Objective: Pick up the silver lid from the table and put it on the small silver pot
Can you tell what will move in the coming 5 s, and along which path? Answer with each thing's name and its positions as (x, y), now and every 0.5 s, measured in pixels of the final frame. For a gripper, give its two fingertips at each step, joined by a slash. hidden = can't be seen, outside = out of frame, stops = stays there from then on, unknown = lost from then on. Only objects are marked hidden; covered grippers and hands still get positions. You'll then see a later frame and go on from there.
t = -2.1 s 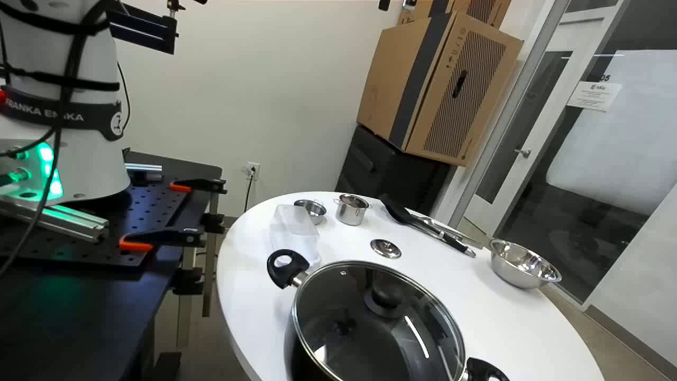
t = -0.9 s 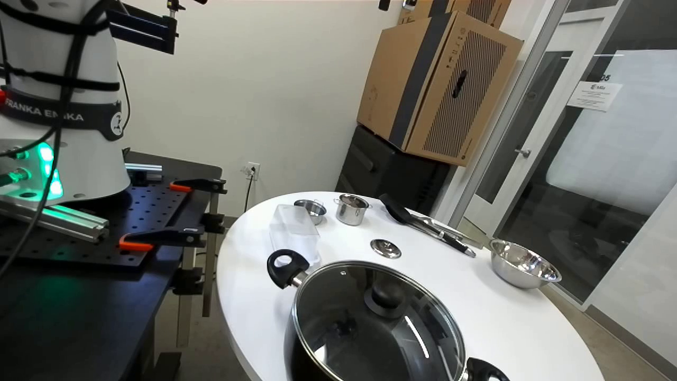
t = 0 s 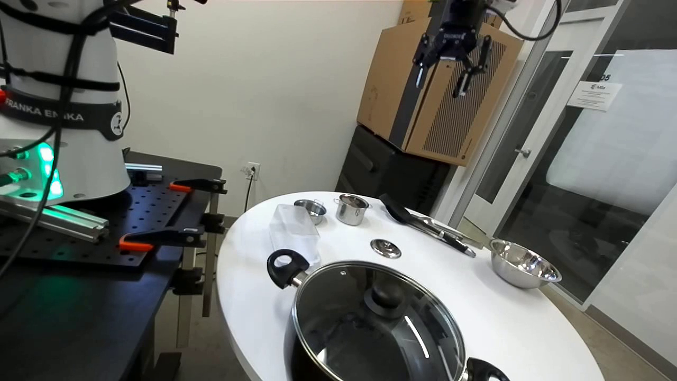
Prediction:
gripper: (460, 95)/(421, 90) (445, 148)/(409, 140) (442, 154)/(406, 145) (426, 173)/(395, 164) (409, 215)/(384, 203) (404, 221)/(381, 209) (398, 234)/(376, 220) (401, 241)/(379, 227) (400, 244)/(379, 231) (401, 248)/(379, 235) (400, 251)/(382, 239)

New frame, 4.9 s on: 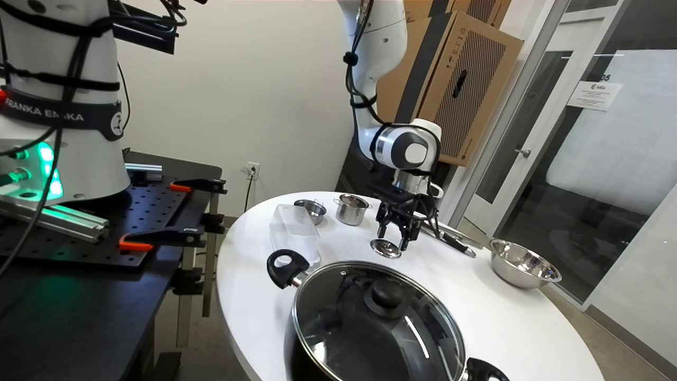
small silver lid: (386, 249) (388, 250) (389, 251) (386, 234) (369, 219) (345, 209) (324, 202) (318, 202) (314, 203) stops
gripper: (400, 251)/(381, 238) (395, 249)/(388, 245) (395, 248)/(391, 245) (393, 234)/(389, 231) (371, 214)/(366, 212) (344, 204)/(338, 202) (330, 200)/(324, 198) (321, 200)/(316, 199) (319, 201)/(313, 200) stops

